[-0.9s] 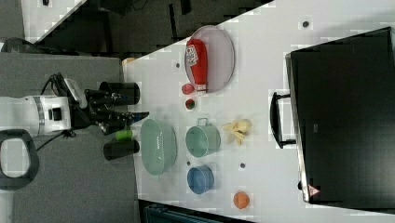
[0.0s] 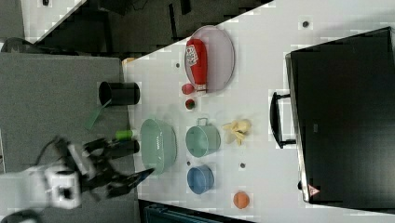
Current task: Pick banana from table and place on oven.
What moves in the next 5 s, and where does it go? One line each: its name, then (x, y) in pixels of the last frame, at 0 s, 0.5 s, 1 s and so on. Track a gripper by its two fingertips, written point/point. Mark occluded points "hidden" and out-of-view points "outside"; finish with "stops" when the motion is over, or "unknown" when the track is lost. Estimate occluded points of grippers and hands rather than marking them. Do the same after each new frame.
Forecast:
peeled yellow toy banana: (238, 130) (238, 130) (238, 130) (238, 130) (236, 127) (232, 122) (195, 118) (159, 114) (256, 125) (320, 133) (323, 137)
black robot gripper: (133, 144)/(154, 169) (183, 139)/(199, 162) (217, 134)/(229, 154) (224, 130)/(237, 148) (227, 125)/(237, 139) (223, 120)/(229, 129) (184, 115)/(192, 127) (145, 110)/(154, 125) (239, 119)/(247, 136) (282, 120)/(293, 139) (247, 111)/(264, 131)

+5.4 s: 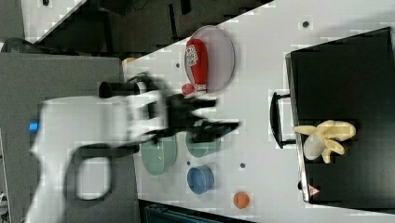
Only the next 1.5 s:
black robot gripper: (217, 102)/(239, 124) (192, 114)/(212, 140) (168, 125)/(184, 155) (143, 136)/(157, 170)

